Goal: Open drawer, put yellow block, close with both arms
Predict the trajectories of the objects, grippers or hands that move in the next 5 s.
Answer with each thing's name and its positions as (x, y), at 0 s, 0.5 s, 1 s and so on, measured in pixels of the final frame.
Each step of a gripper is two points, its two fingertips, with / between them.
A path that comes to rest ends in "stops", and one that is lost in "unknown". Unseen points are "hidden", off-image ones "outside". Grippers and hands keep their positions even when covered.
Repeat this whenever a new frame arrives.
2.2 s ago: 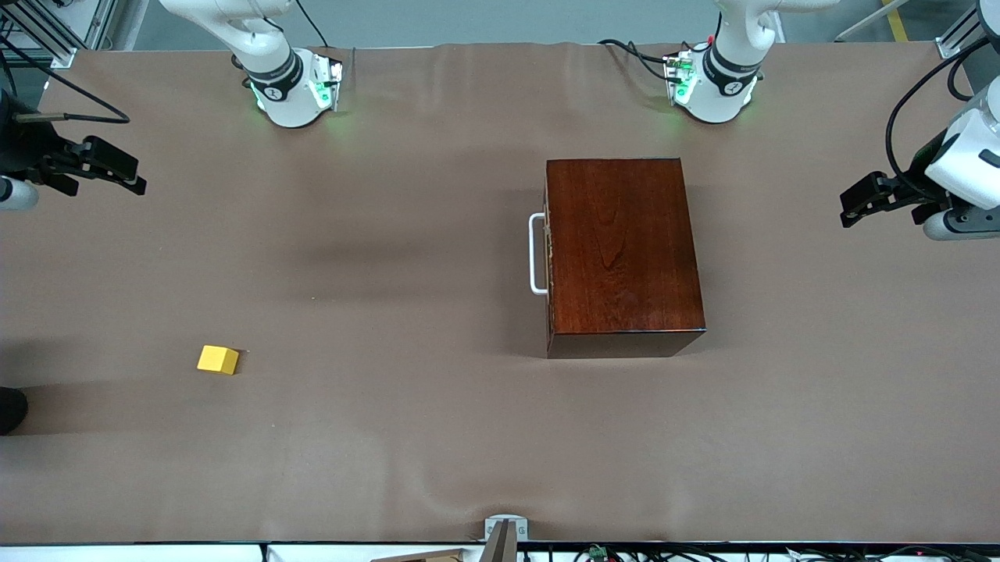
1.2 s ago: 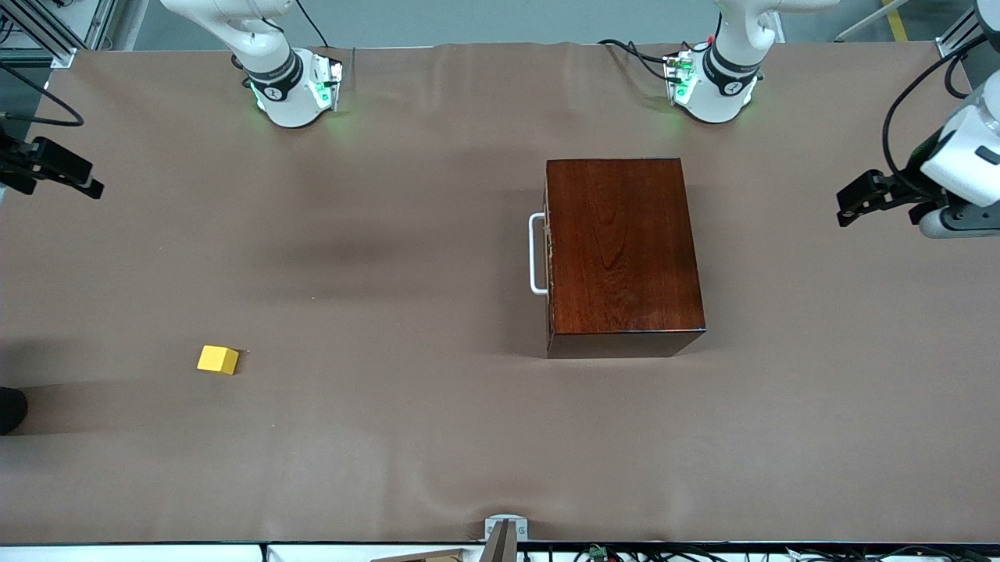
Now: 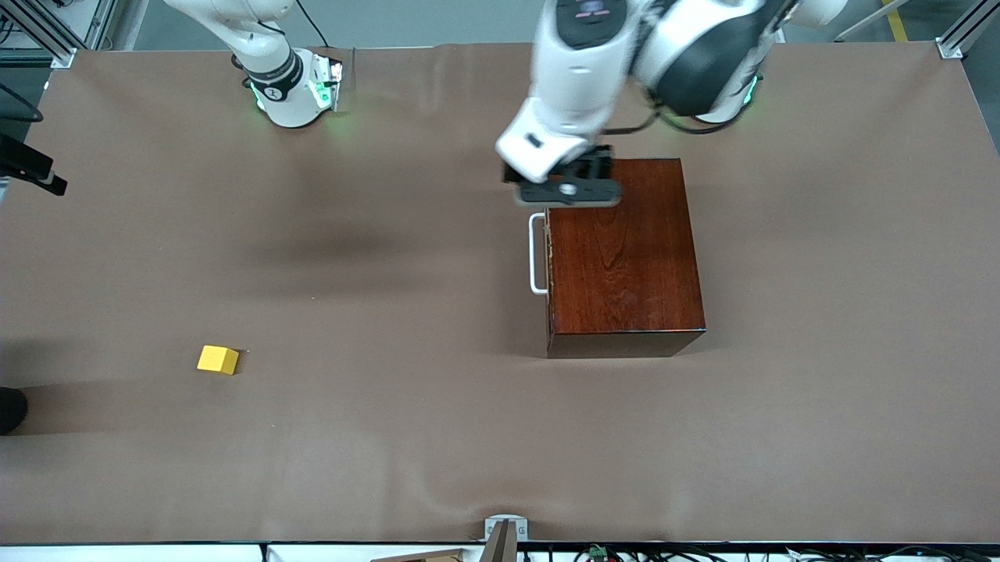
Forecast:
wooden drawer with white handle: (608, 258) (608, 258) (608, 258) (608, 258) (601, 258) (587, 258) (573, 258) (560, 258) (548, 258) (537, 259) (531, 259)
robot's left gripper: (525, 190)/(582, 189) (485, 209)/(533, 204) (493, 234)/(537, 227) (499, 249)/(541, 243) (491, 255)/(533, 250) (481, 254)/(523, 250) (458, 251)/(500, 251) (441, 251)/(484, 253) (437, 252)/(480, 255) (412, 249)/(455, 254) (416, 251)/(462, 254)
robot's right gripper: outside/(63, 190) (25, 228)/(86, 227) (72, 270)/(128, 267) (104, 316)/(157, 314) (142, 342)/(191, 339) (168, 353)/(213, 350) (182, 357)/(225, 355) (192, 356)/(232, 360) (192, 362)/(233, 367) (197, 362)/(234, 367) (201, 362)/(233, 366)

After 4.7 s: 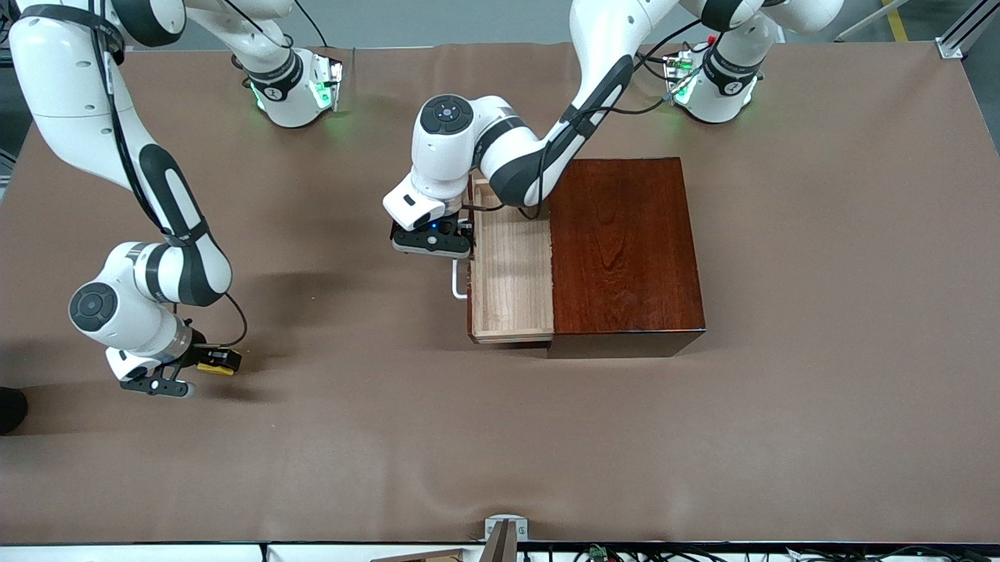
yellow block: (219, 359) (219, 359) (219, 359) (220, 363) (222, 367) (254, 368) (315, 360) (358, 342) (410, 309) (485, 258) (510, 258)
robot's left gripper: (408, 249)/(453, 254) (454, 247)/(506, 244) (628, 240)/(689, 224) (800, 242)/(862, 230) (831, 237)/(895, 232) (830, 237)/(894, 232) stops
robot's right gripper: (200, 362)/(233, 366) (203, 357)/(235, 361) (207, 357)/(233, 360) (206, 360)/(230, 363) (203, 368)/(228, 370) (233, 371)/(260, 367) (298, 365)/(325, 354) (341, 352)/(363, 332) (390, 330)/(402, 303) (478, 277)/(479, 249) (509, 273)/(506, 248)

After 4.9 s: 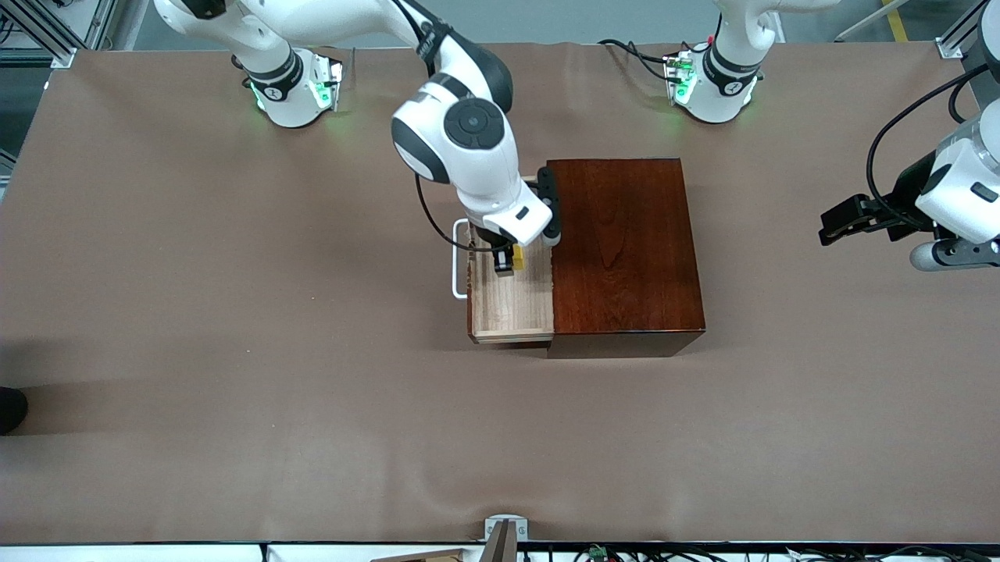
robot's left gripper: (825, 240)/(889, 235) (821, 240)/(885, 236) (818, 239)/(881, 235) (815, 239)/(879, 235) (813, 239)/(877, 236) (809, 238)/(874, 236) (808, 238)/(873, 236) (808, 238)/(873, 236) (721, 215)/(786, 224) (524, 169)/(573, 200) (446, 182)/(458, 228)
robot's right gripper: (508, 269)/(506, 244) (508, 278)/(505, 254) (508, 281)/(505, 257) (509, 290)/(506, 249) (500, 300)/(500, 256) (403, 334)/(419, 286) (275, 352)/(313, 306) (165, 317)/(227, 288) (118, 269)/(183, 251) (94, 235)/(158, 230) (74, 208)/(138, 208)

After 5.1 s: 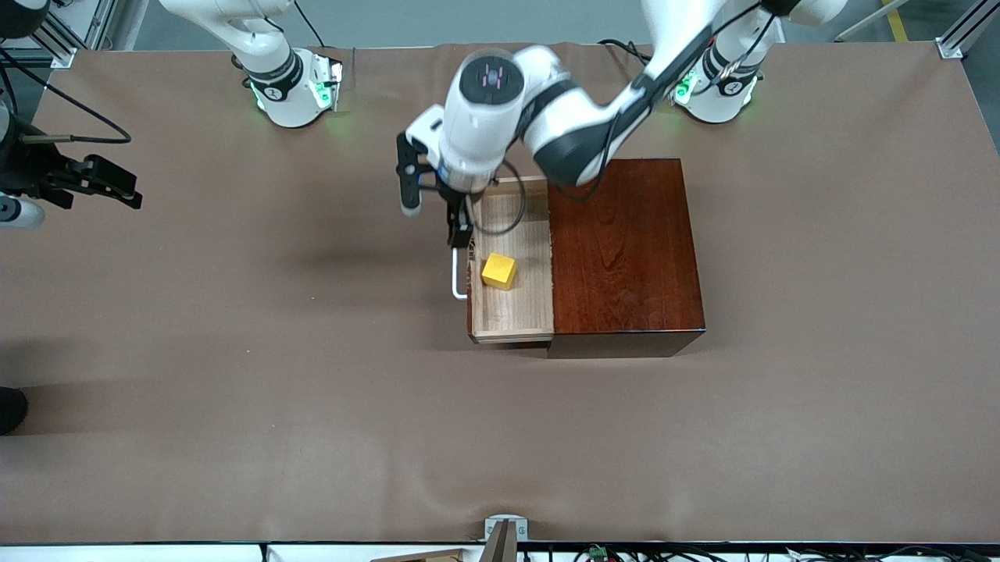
yellow block: (498, 272) (498, 272) (498, 272) (501, 272) (511, 269) (535, 266) hidden hidden hidden hidden hidden
wooden drawer with white handle: (531, 259) (531, 259) (531, 259) (534, 259) (543, 258) (571, 258) (594, 258) (608, 258) stops
robot's left gripper: (447, 194)/(453, 239) (453, 235)/(448, 276) (461, 244)/(458, 286) (462, 246)/(464, 287) (473, 245)/(474, 285) (495, 241)/(496, 282) (544, 234)/(545, 277) (540, 235)/(543, 278) (486, 238)/(506, 274) (567, 242)/(620, 266) (751, 268)/(815, 275)

